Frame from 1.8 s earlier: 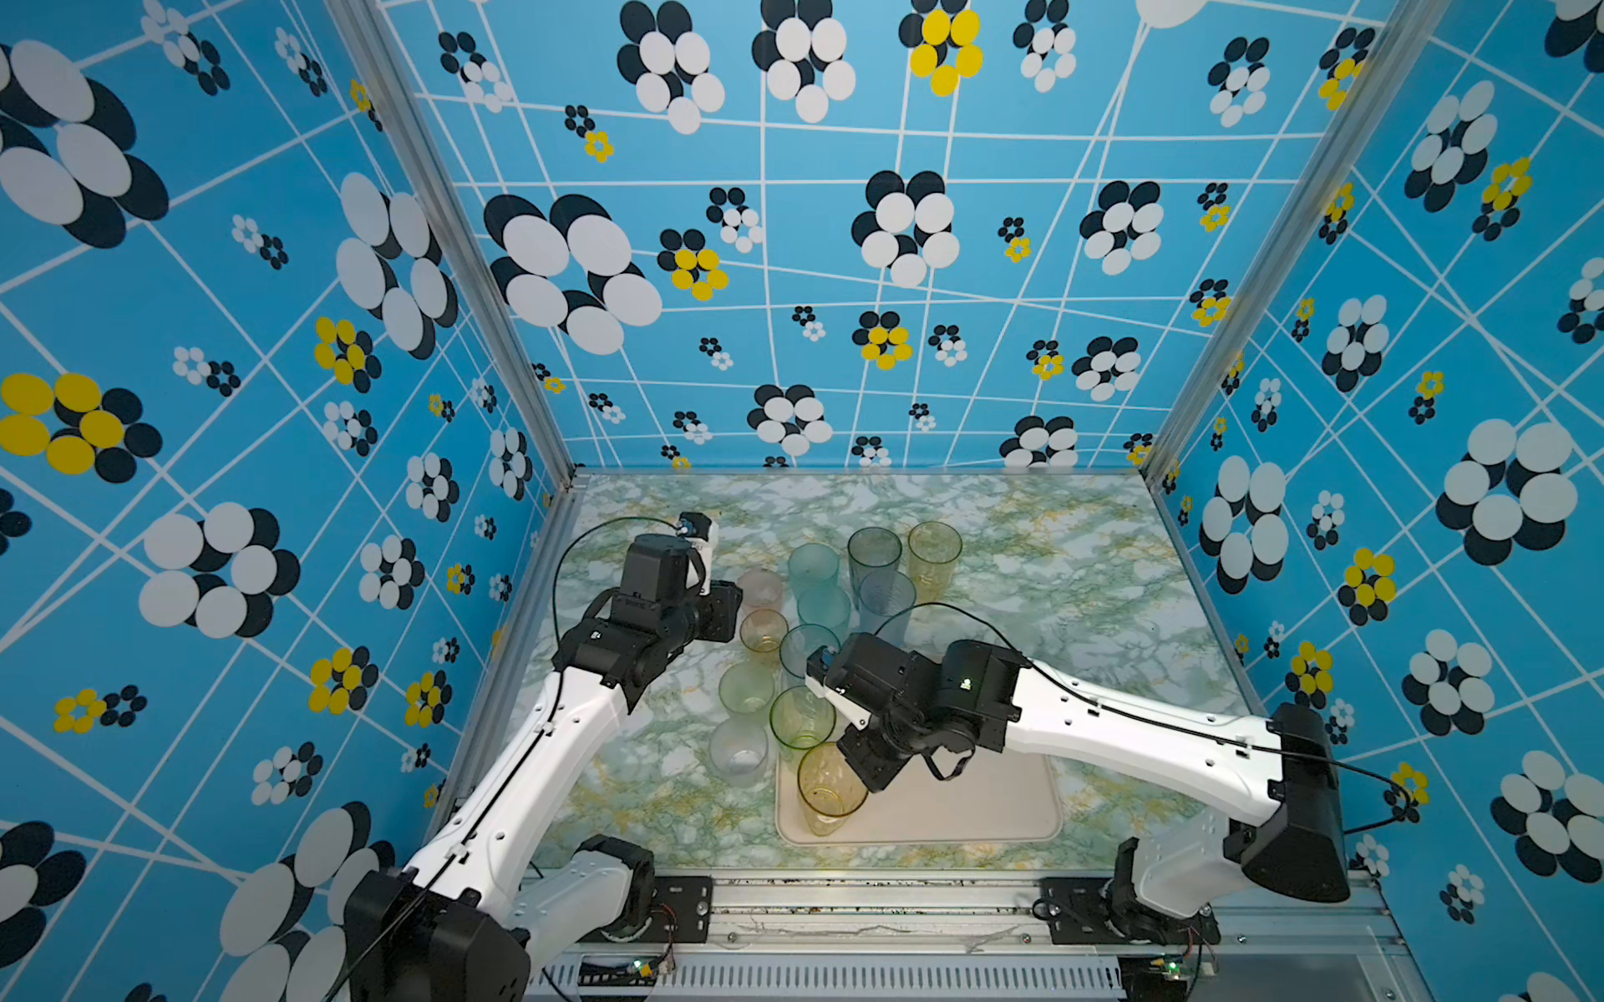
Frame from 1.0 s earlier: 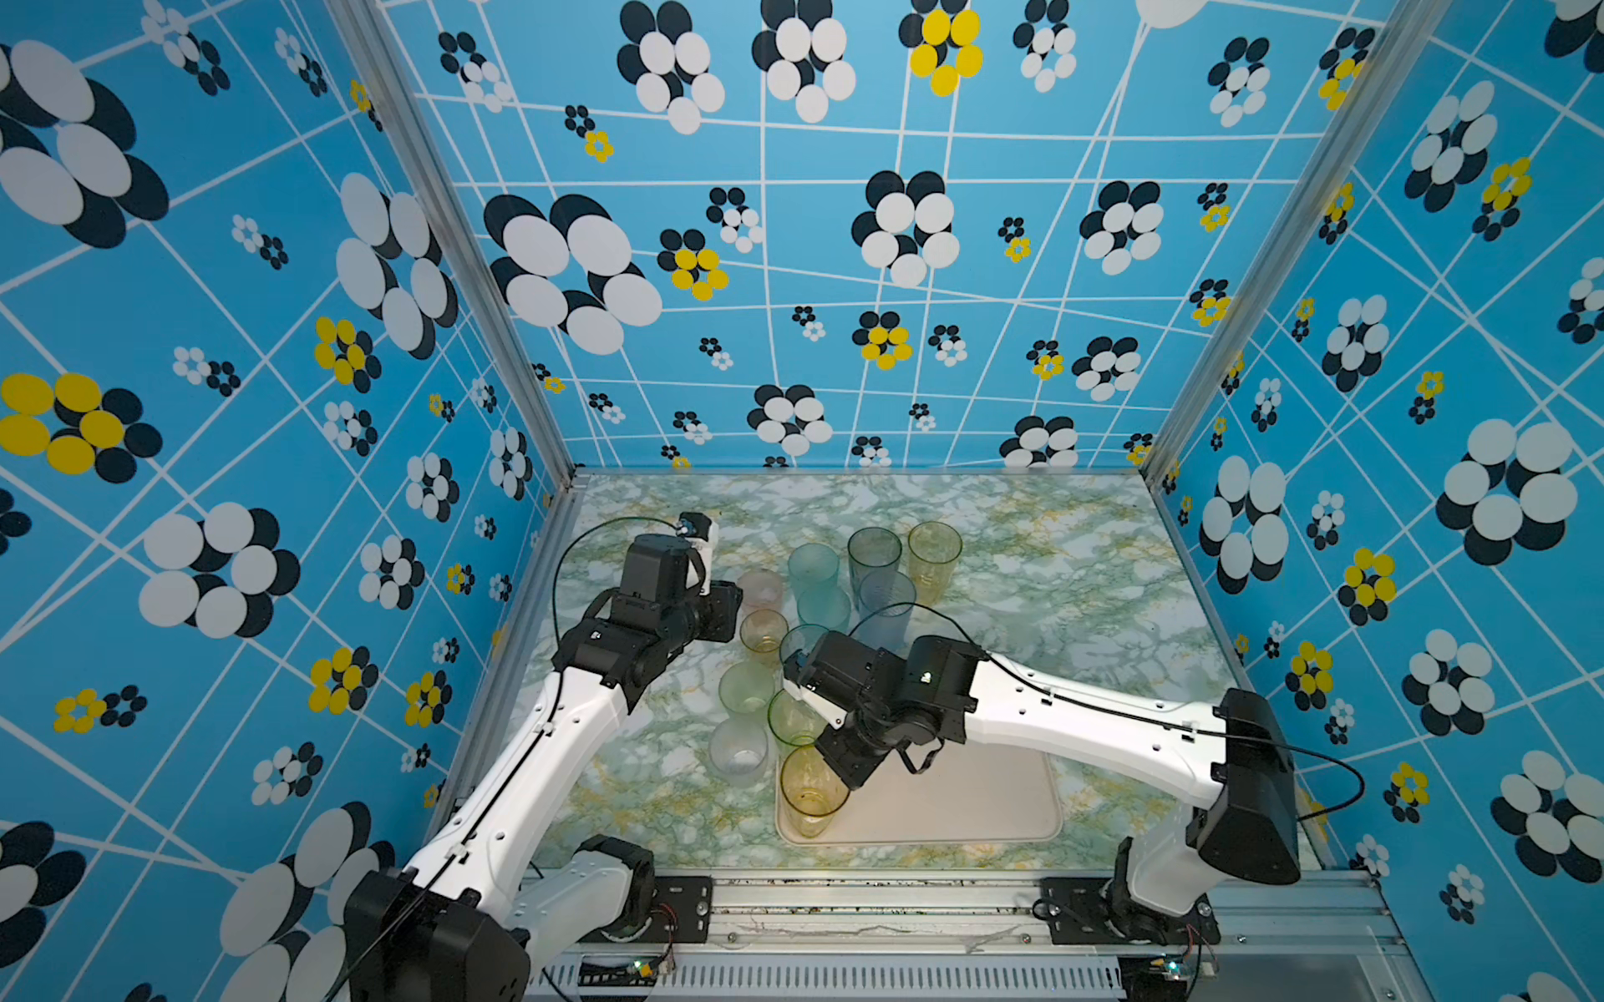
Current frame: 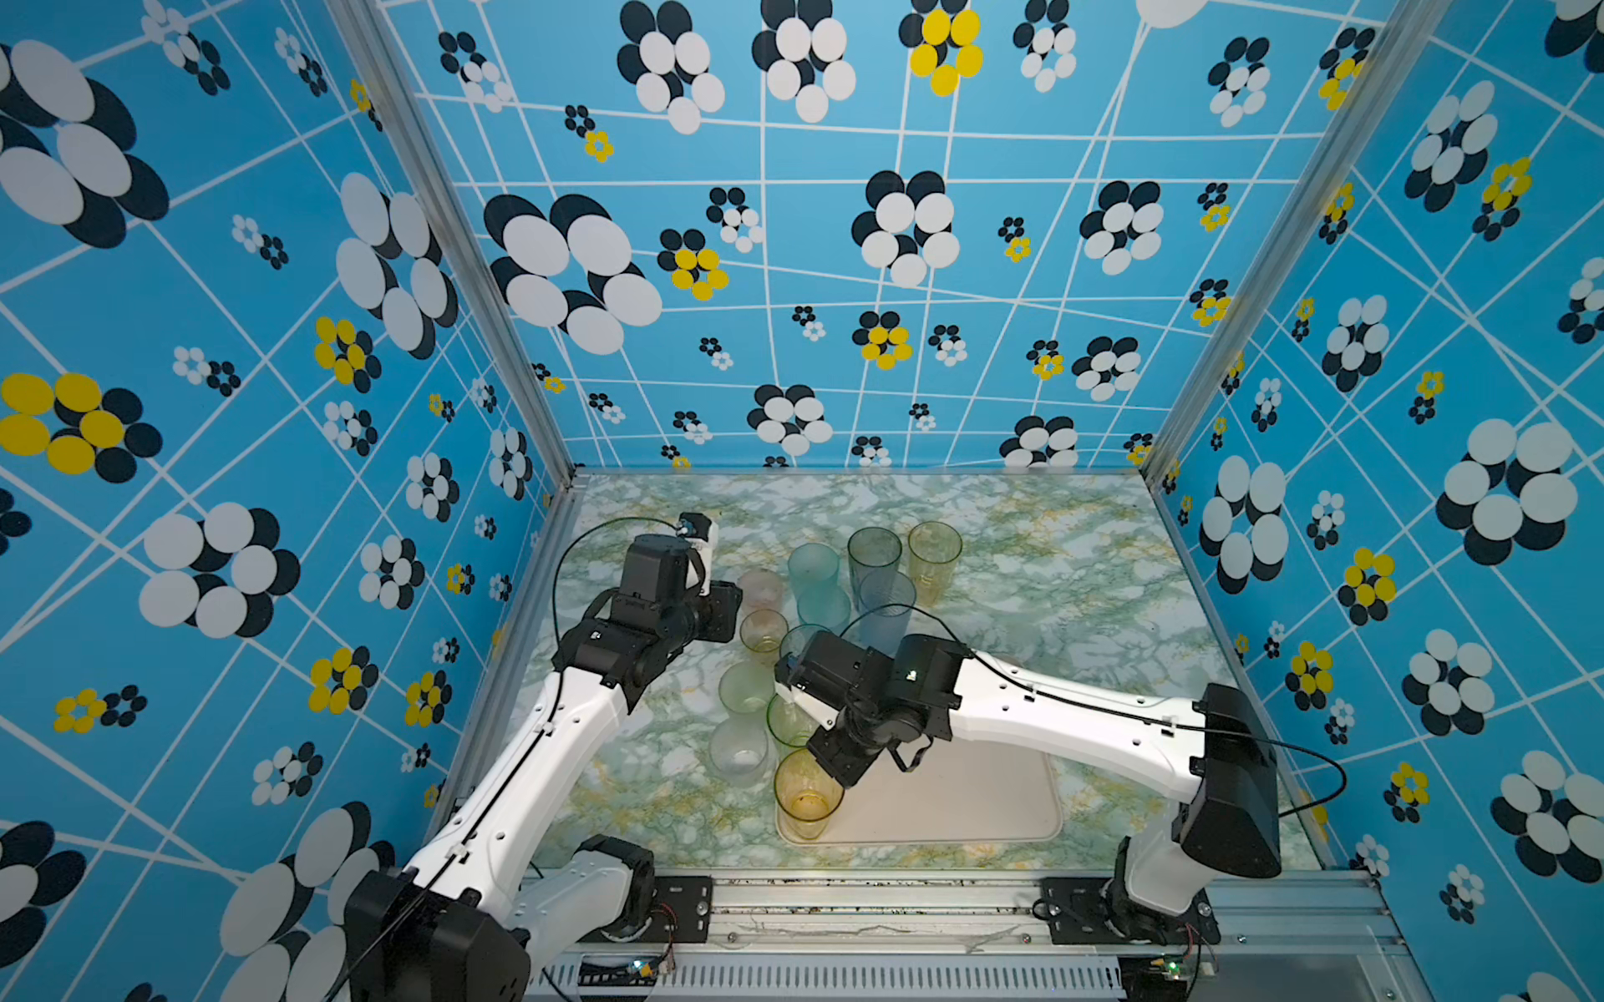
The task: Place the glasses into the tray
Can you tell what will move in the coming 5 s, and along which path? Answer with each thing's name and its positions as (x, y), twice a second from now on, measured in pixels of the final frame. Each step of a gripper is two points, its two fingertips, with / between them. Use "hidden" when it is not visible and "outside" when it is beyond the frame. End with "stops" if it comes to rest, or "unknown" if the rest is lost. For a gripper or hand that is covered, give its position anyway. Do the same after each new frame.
robot's left gripper: (714, 592)/(741, 595) (713, 592)/(740, 595) (713, 592)/(740, 595) (713, 593)/(740, 595) (740, 557)/(764, 561) (798, 541)/(818, 547) (747, 545)/(765, 549) (734, 580)/(745, 581) stops
robot's right gripper: (826, 760)/(830, 756) (822, 761)/(830, 753) (822, 760)/(832, 749) (856, 710)/(872, 695) (963, 615)/(989, 608) stops

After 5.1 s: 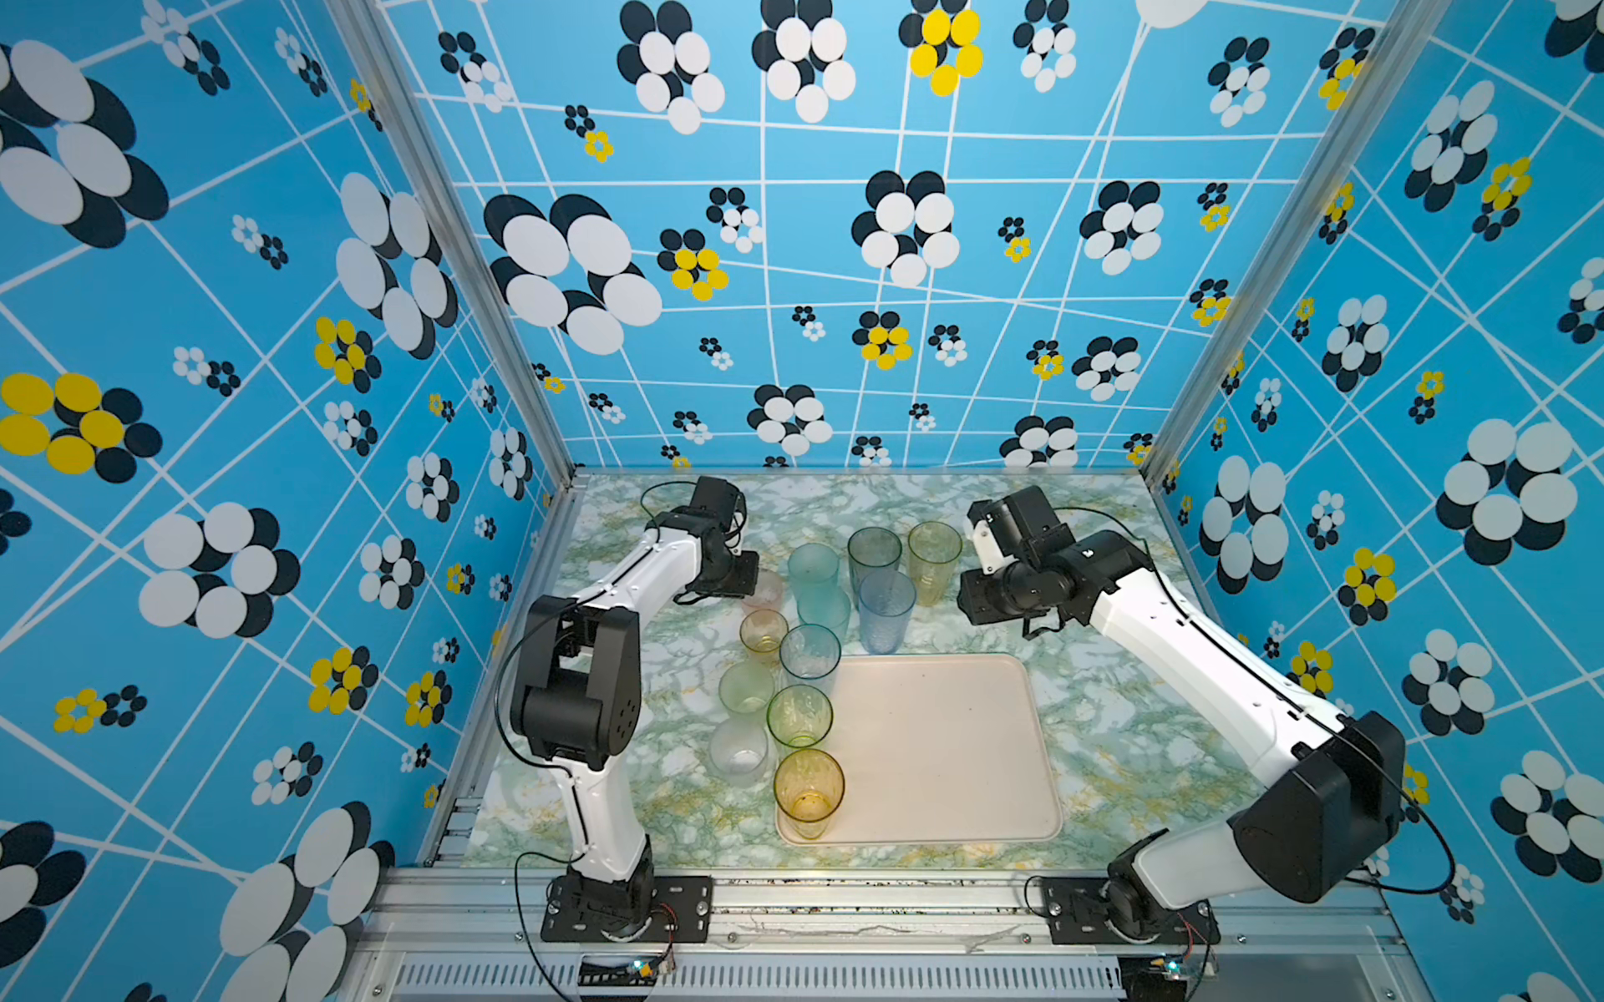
small pink glass: (759, 591) (758, 587) (755, 578) (744, 518) (850, 528) (947, 607) (985, 673) (994, 690) stops
robot's left gripper: (737, 587)/(746, 587) (739, 585)/(742, 586) (731, 579)/(734, 579) (710, 511)/(713, 511) (817, 497)/(820, 499) (962, 597)/(965, 599) (986, 655)/(987, 658) (983, 670)/(985, 673) (981, 669)/(988, 680) (976, 621)/(990, 637) (900, 556)/(916, 570)
robot's right gripper: (960, 603)/(983, 599) (959, 602)/(982, 598) (960, 605)/(983, 601) (999, 607)/(1022, 606) (1052, 595)/(1077, 598) (1075, 599)/(1098, 603) (1082, 618)/(1104, 623) (1069, 653)/(1086, 657) (1055, 672)/(1067, 676) (1037, 680)/(1047, 683) (1025, 679)/(1033, 681)

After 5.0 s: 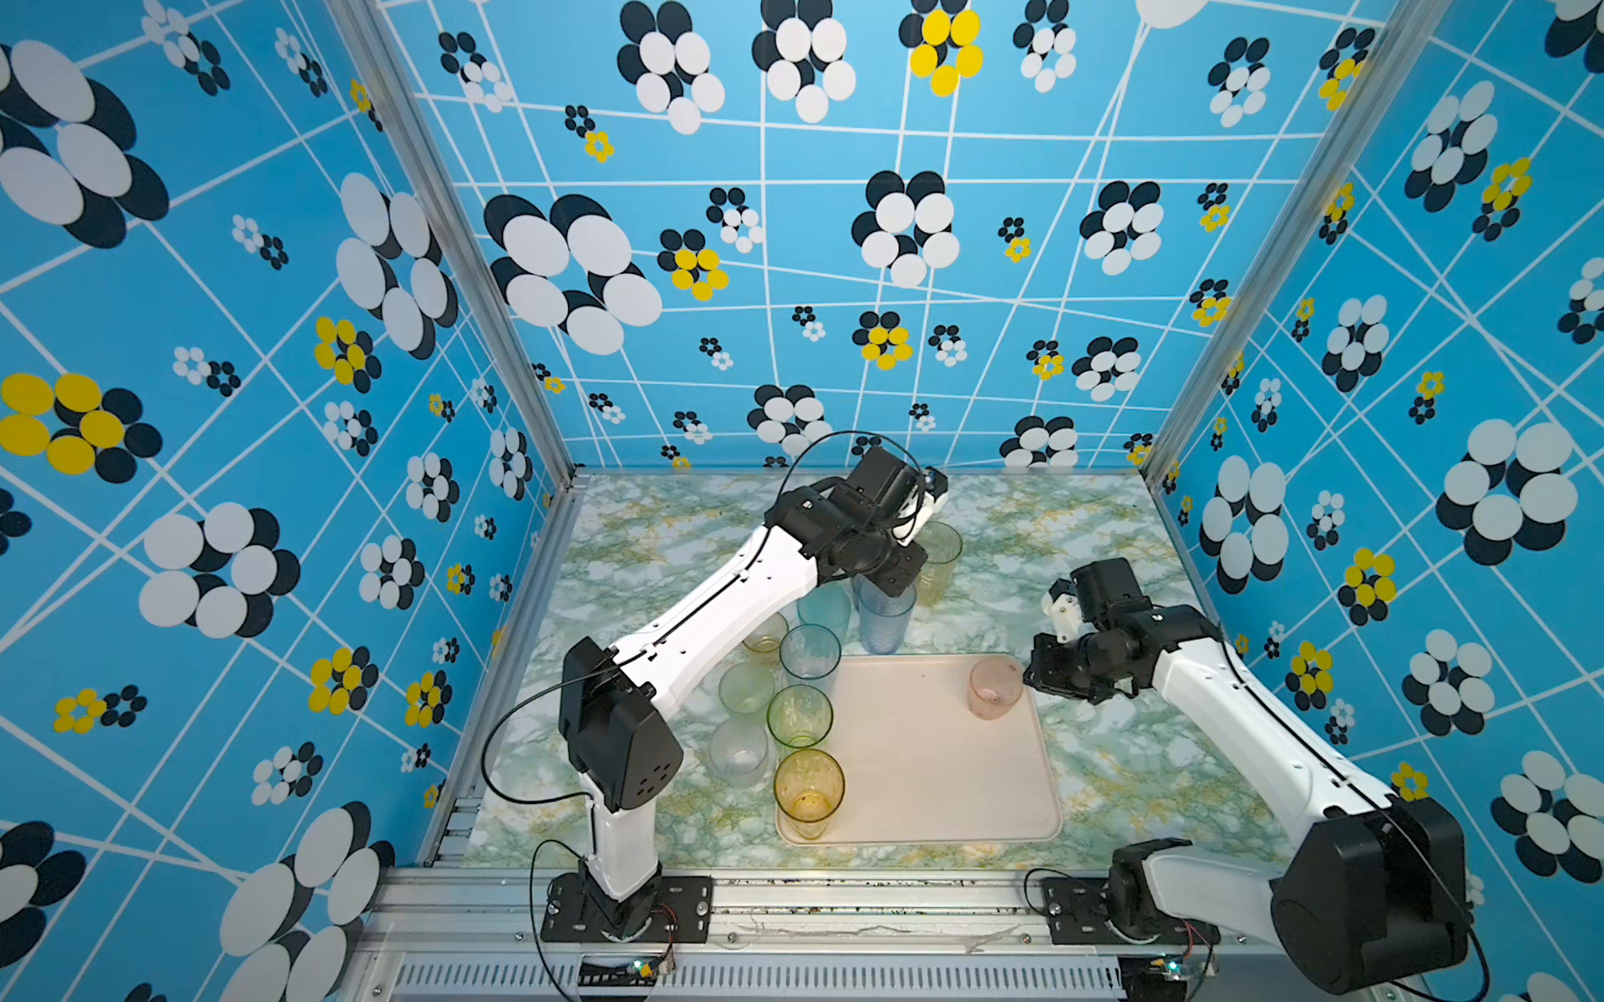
robot's left gripper: (900, 556)/(916, 570) (856, 552)/(873, 563) (842, 551)/(859, 561) (828, 550)/(846, 561) (810, 551)/(829, 561) (786, 554)/(806, 564) (770, 560)/(790, 569) (754, 567)/(774, 575) (724, 604)/(741, 607) (730, 623)/(744, 624) (734, 627)/(747, 629)
robot's right gripper: (1025, 679)/(1033, 681) (1019, 674)/(1028, 676) (1016, 678)/(1023, 679) (1016, 673)/(1017, 673) (1029, 669)/(1029, 669) (1033, 662)/(1034, 662) (1029, 657)/(1034, 658) (1022, 654)/(1040, 656) (1041, 627)/(1066, 631) stops

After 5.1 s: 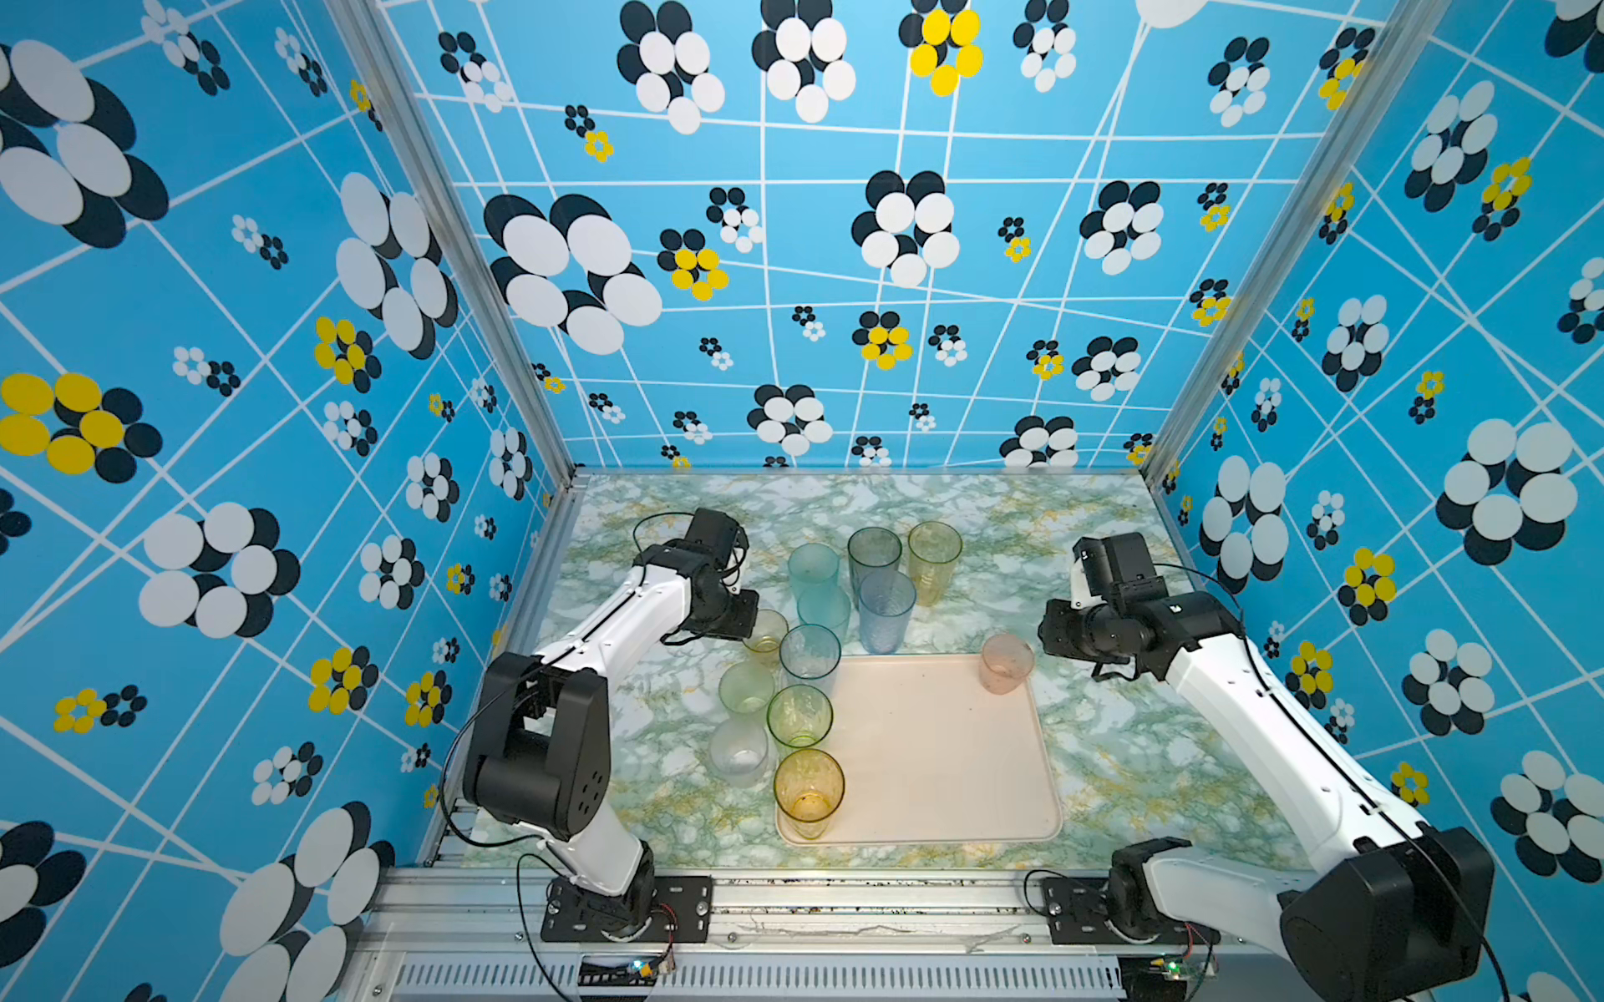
small amber glass: (764, 634) (764, 634) (764, 634) (752, 610) (732, 562) (788, 516) (942, 624) (1003, 726) (1006, 746) stops
robot's left gripper: (734, 627)/(747, 629) (738, 627)/(747, 628) (743, 623)/(747, 624) (736, 618)/(738, 618) (706, 559)/(708, 559) (763, 499)/(765, 500) (932, 603)/(933, 604) (998, 701)/(999, 703) (998, 720)/(999, 721) (1001, 711)/(1006, 721) (1004, 690)/(1011, 703)
robot's right gripper: (1040, 631)/(1065, 635) (1040, 632)/(1065, 636) (1041, 631)/(1065, 635) (1041, 632)/(1065, 636) (1042, 633)/(1066, 636) (1065, 634)/(1090, 639) (1101, 630)/(1127, 640) (1102, 628)/(1127, 638) (1096, 637)/(1121, 648) stops

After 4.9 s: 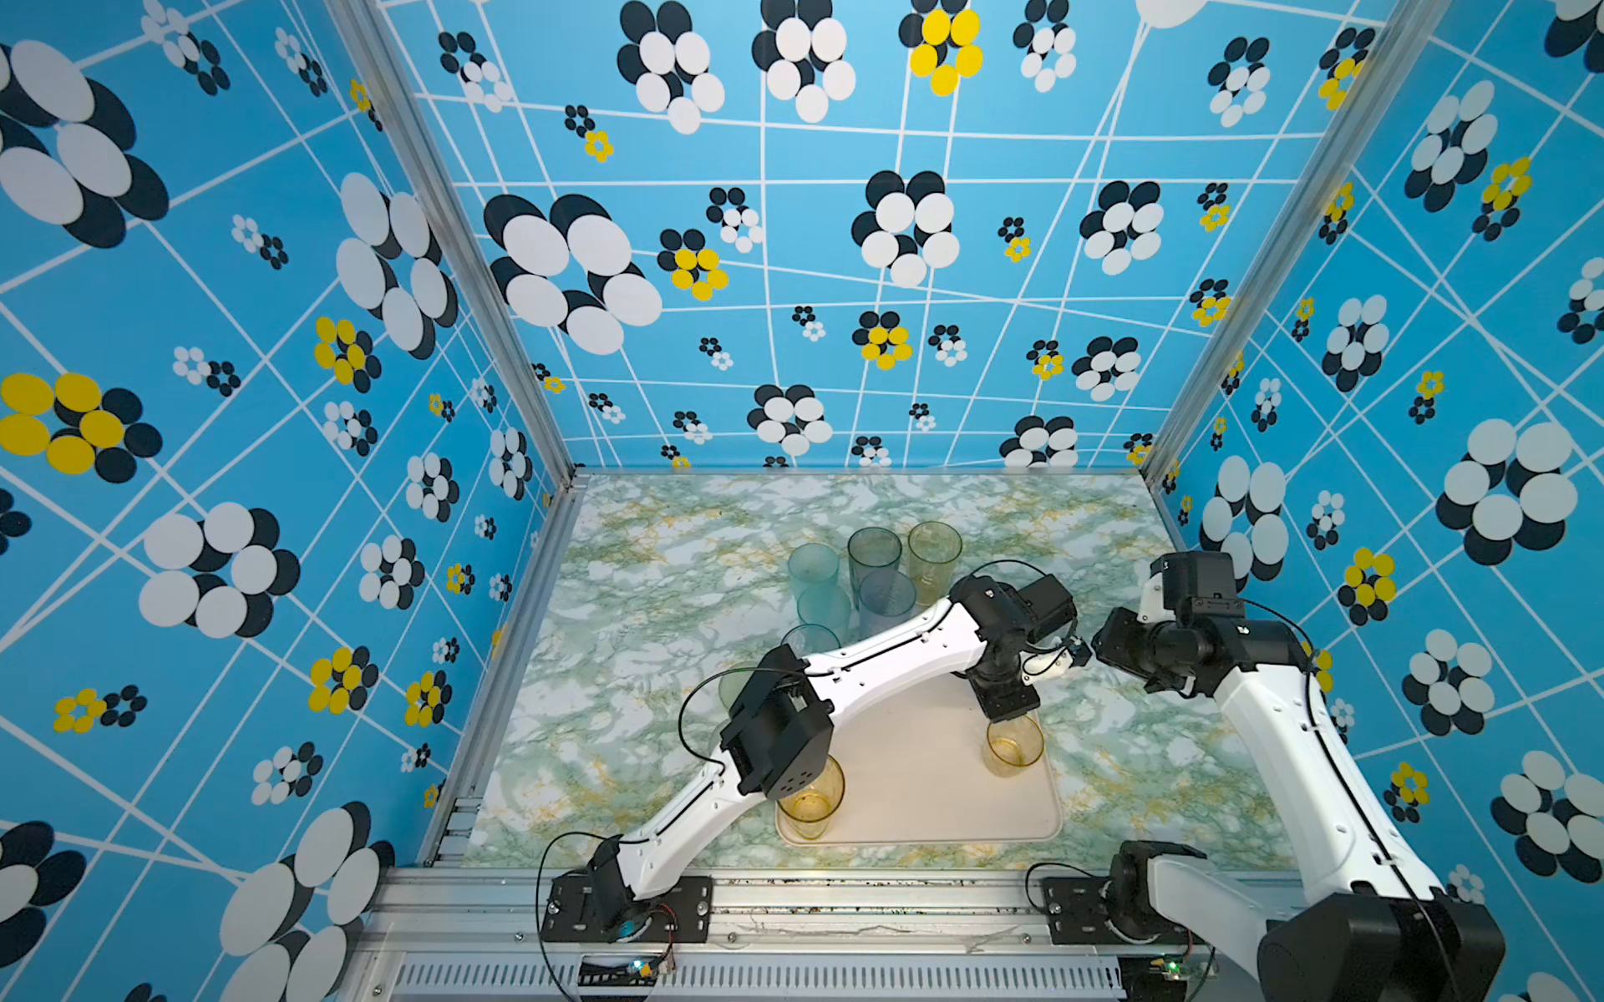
robot's left gripper: (1004, 702)/(1011, 716) (909, 557)/(921, 567) (798, 548)/(813, 555) (783, 549)/(799, 555) (780, 548)/(796, 553) (775, 548)/(790, 553) (774, 548)/(790, 553) (770, 551)/(786, 556) (761, 551)/(777, 557) (760, 552)/(777, 557) (752, 564)/(768, 569)
robot's right gripper: (1094, 642)/(1120, 653) (1072, 675)/(1084, 679) (1041, 712)/(1052, 714) (1032, 729)/(1043, 730) (1036, 732)/(1044, 732) (1037, 735)/(1038, 735) (1049, 726)/(1051, 726) (1049, 716)/(1050, 717) (1047, 713)/(1049, 713) (1044, 711)/(1057, 712) (1047, 686)/(1074, 689)

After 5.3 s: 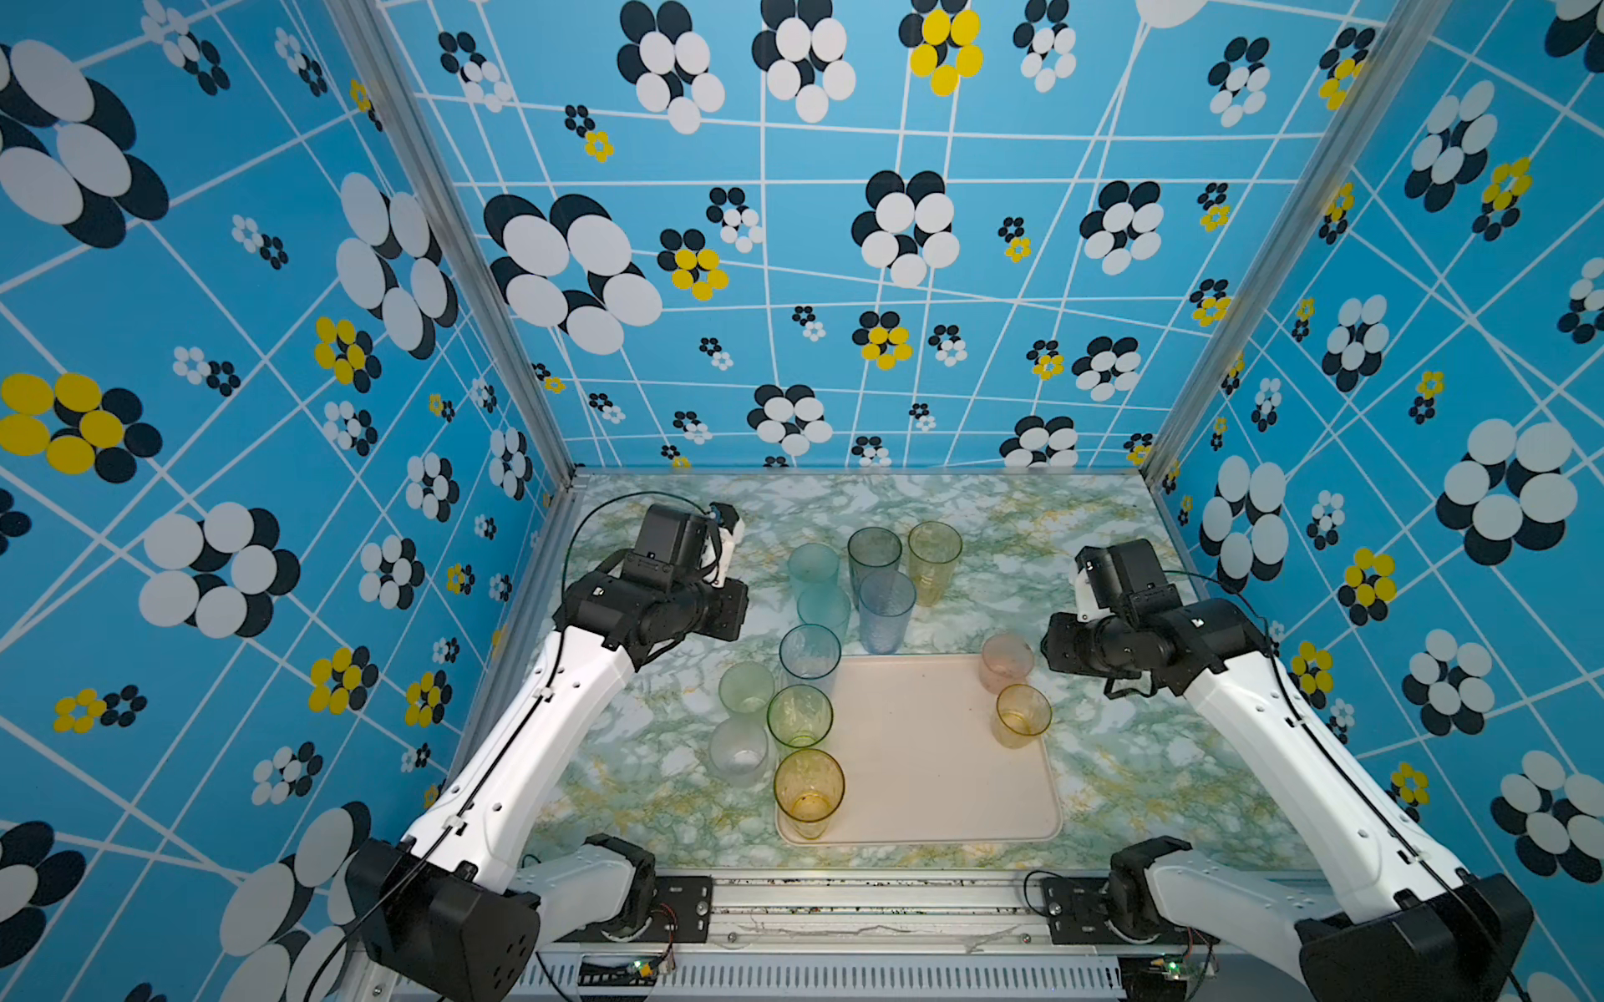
pale green frosted glass: (747, 689) (747, 689) (747, 689) (747, 689) (743, 685) (718, 628) (802, 656) (915, 710) (1002, 764) (1029, 794) (1028, 789)
robot's left gripper: (730, 600)/(747, 604) (718, 661)/(734, 662) (720, 677)/(735, 677) (719, 680)/(730, 680) (717, 680)/(720, 680) (689, 630)/(692, 631) (720, 538)/(722, 539) (905, 614)/(907, 616) (1007, 748)/(1008, 751) (1028, 758)/(1029, 761) (1026, 753)/(1027, 756)
robot's right gripper: (1043, 647)/(1071, 651) (1027, 637)/(1053, 640) (1023, 637)/(1049, 639) (1022, 637)/(1049, 640) (1022, 641)/(1049, 643) (1023, 641)/(1049, 643) (1045, 630)/(1073, 632) (1092, 607)/(1123, 617) (1090, 600)/(1118, 612) (1082, 597)/(1110, 609) (1077, 595)/(1104, 606)

